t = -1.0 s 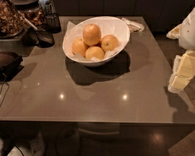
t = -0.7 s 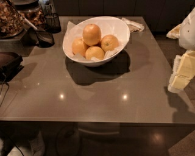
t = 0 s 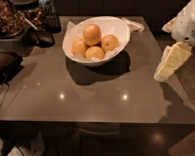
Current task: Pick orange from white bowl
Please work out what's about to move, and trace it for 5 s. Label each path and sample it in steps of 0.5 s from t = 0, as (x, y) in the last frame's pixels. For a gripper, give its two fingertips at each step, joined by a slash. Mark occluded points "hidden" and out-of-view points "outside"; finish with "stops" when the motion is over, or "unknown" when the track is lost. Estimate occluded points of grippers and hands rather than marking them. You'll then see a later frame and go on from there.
white gripper with cream fingers: (158, 79)/(163, 29) (149, 73)/(153, 28) (146, 72)/(152, 29) (128, 64)/(135, 24) (124, 62)/(131, 23) (117, 58)/(126, 20) (108, 52)/(119, 16) (104, 51)/(117, 16) (98, 47)/(112, 14) (95, 46)/(107, 15) (92, 44)/(103, 17)

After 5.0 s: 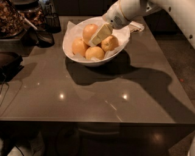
white gripper with cream fingers: (92, 44)/(103, 17) (90, 44)/(100, 19) (88, 45)/(98, 21) (87, 45)/(97, 24) (87, 44)/(96, 25) (87, 43)/(95, 25) (87, 43)/(94, 25) (88, 42)/(97, 23) (87, 41)/(97, 23) (87, 42)/(98, 23) (87, 44)/(99, 23)

